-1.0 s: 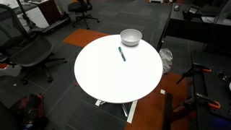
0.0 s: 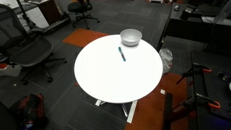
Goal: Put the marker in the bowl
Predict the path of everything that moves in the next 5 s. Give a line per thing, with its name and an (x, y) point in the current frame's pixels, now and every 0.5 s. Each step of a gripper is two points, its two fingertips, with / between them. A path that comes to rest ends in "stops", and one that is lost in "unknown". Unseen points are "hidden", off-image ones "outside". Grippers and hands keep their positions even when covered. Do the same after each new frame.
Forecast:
gripper: (190, 10)/(183, 18) (177, 11)/(164, 17) (160, 19)/(146, 24) (147, 27)/(134, 30) (137, 31)/(124, 35) (131, 38)/(119, 42) (131, 43)/(119, 47) (131, 46)/(120, 50) (129, 47)/(117, 50) (127, 48)/(117, 51) (126, 49)/(116, 53)

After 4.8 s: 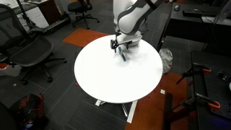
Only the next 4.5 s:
teal marker: (122, 54) (122, 54) (121, 53) (118, 47) (121, 34) (127, 29) (131, 30) (129, 38) stops
gripper: (127, 49)/(116, 52) (124, 51)/(118, 53) (121, 52)/(119, 52) (118, 45)/(115, 46) (121, 32)/(118, 32) (127, 26)/(124, 27) (131, 27)/(129, 27) (133, 29)/(129, 29) (136, 27)/(126, 28) (136, 26)/(125, 28)

